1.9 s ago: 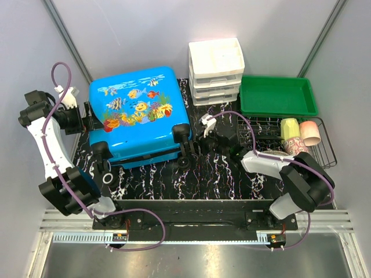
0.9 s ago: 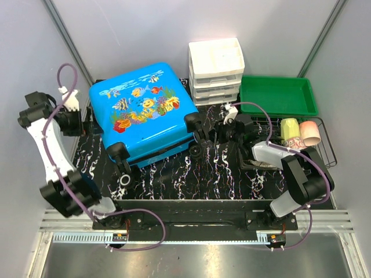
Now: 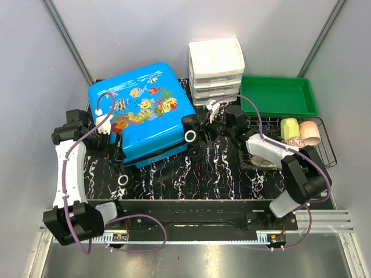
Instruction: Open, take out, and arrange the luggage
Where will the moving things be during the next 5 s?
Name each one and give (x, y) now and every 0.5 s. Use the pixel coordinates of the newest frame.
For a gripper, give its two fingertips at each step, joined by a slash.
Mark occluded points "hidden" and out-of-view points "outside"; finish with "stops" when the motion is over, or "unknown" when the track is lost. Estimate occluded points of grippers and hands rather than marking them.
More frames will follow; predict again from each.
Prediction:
blue fish-print suitcase: (142, 118) (133, 114) (130, 112) (130, 112) (130, 112) (130, 112) (130, 112) (130, 112) (125, 112) (115, 115) (112, 116)
robot's left gripper: (105, 155)/(123, 158) (88, 149)/(105, 149) (86, 153)/(105, 155) (92, 158)/(105, 158) (92, 158)/(106, 158) (91, 159)/(105, 158) (91, 159)/(104, 157) (85, 146)/(99, 144) (88, 118)/(107, 120) (130, 153)/(146, 159) (129, 156)/(142, 160)
robot's right gripper: (193, 136)/(198, 130) (176, 134)/(183, 126) (188, 138)/(196, 127) (186, 142)/(190, 133) (182, 140)/(185, 134) (183, 135)/(183, 135) (188, 122)/(188, 122) (183, 119)/(183, 119) (177, 123)/(177, 123) (159, 145)/(159, 145) (158, 142)/(158, 142)

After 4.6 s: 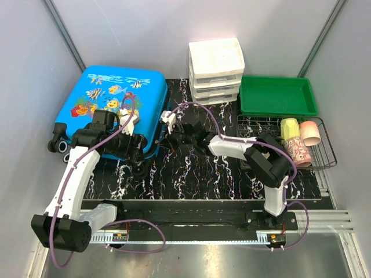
blue fish-print suitcase: (112, 116) (112, 116) (112, 116) (125, 116) (133, 117) (137, 119) (140, 120) (140, 120) (140, 120) (141, 121) (144, 125)
robot's left gripper: (129, 154)/(144, 159) (131, 158)/(141, 161) (132, 159)/(142, 165) (136, 162)/(144, 173) (132, 163)/(137, 176) (123, 162)/(127, 176) (116, 156)/(124, 178) (99, 106)/(120, 116) (84, 82)/(105, 82) (86, 76)/(104, 78) (110, 73)/(125, 80)
robot's right gripper: (158, 144)/(158, 144) (158, 142)/(158, 142) (159, 142)/(159, 142) (169, 147)/(169, 147) (187, 133)/(187, 133) (207, 112)/(207, 112) (205, 108)/(205, 108) (204, 108)/(204, 108) (203, 109)/(203, 109) (203, 109)/(203, 109) (208, 122)/(208, 122)

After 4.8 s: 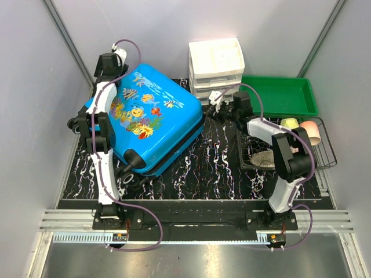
blue fish-print suitcase: (142, 122) (147, 128) (149, 132) (146, 129) (137, 122) (140, 120) (141, 119) (136, 121) (133, 122) (130, 123) (127, 125)
robot's left gripper: (102, 74)/(118, 79) (111, 67)/(129, 74) (92, 117)/(112, 115) (101, 134)/(115, 124) (91, 109)/(107, 105) (91, 111)/(107, 109) (91, 111)/(107, 108) (93, 119)/(109, 120) (96, 121)/(111, 123) (93, 112)/(108, 115) (108, 112)/(123, 119)
robot's right gripper: (205, 115)/(205, 115) (213, 128)/(213, 128) (212, 140)/(212, 140) (209, 141)/(209, 141) (190, 151)/(190, 151) (198, 134)/(198, 134) (194, 123)/(194, 123) (187, 131)/(187, 131) (171, 158)/(171, 158) (185, 123)/(185, 123) (185, 117)/(185, 117)

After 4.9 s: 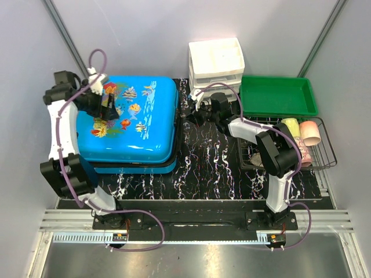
blue fish-print suitcase: (127, 125) (127, 125) (127, 125) (127, 125) (130, 126) (137, 133) (138, 133) (138, 132) (141, 129) (140, 136) (140, 136)
robot's left gripper: (103, 110)/(118, 116) (68, 140)/(86, 130) (59, 157)/(70, 138) (65, 152)/(69, 133) (70, 144)/(74, 130) (70, 149)/(78, 136) (71, 149)/(81, 138) (70, 146)/(81, 135) (72, 135)/(84, 126) (72, 120)/(85, 114) (73, 116)/(86, 112)
robot's right gripper: (185, 117)/(185, 117) (186, 118)/(186, 118) (186, 118)/(186, 118) (187, 118)/(187, 118) (190, 122)/(190, 122) (194, 139)/(194, 139) (200, 135)/(200, 135) (202, 108)/(202, 108) (199, 108)/(199, 108) (203, 130)/(203, 130) (201, 124)/(201, 124)

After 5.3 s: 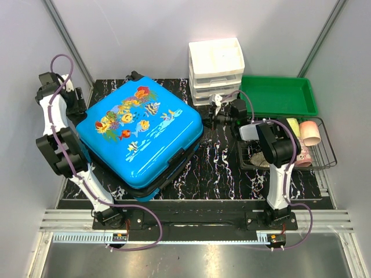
blue fish-print suitcase: (140, 136) (140, 134) (136, 138) (134, 143) (132, 138) (131, 131) (131, 131) (131, 131) (132, 130) (137, 122) (137, 114)
robot's left gripper: (74, 114)/(88, 111) (79, 113)/(89, 111) (78, 129)/(78, 129) (75, 144)/(75, 143) (76, 146)/(77, 146) (81, 146)/(82, 145) (69, 135)/(84, 134) (61, 143)/(74, 158) (69, 159)/(76, 172) (89, 162)/(98, 170) (78, 126)/(90, 132)
robot's right gripper: (194, 121)/(194, 121) (191, 115)/(193, 110) (201, 113)/(210, 99) (194, 153)/(203, 144) (184, 131)/(192, 125) (184, 118)/(194, 108) (195, 132)/(204, 117) (197, 151)/(202, 135) (191, 164)/(194, 148) (183, 170)/(184, 164) (168, 149)/(172, 137)

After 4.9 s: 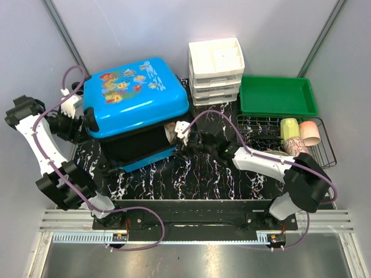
blue fish-print suitcase: (137, 115) (138, 113) (137, 112) (135, 109) (123, 93) (118, 86) (119, 84) (120, 82) (121, 80) stops
robot's left gripper: (79, 132)/(90, 138) (81, 124)/(93, 129) (66, 102)/(93, 115) (92, 97)/(113, 112) (70, 52)/(75, 54) (68, 30)/(72, 32) (76, 23)/(80, 25) (92, 17)/(96, 19) (88, 15)/(108, 26) (78, 63)/(104, 71) (97, 113)/(116, 121)
robot's right gripper: (171, 153)/(174, 142) (152, 119)/(160, 104) (144, 107)/(154, 92) (135, 92)/(146, 77) (142, 106)/(153, 86) (168, 145)/(170, 125) (169, 151)/(170, 135) (155, 154)/(155, 154) (149, 154)/(149, 154) (145, 155)/(148, 138) (158, 117)/(168, 101)

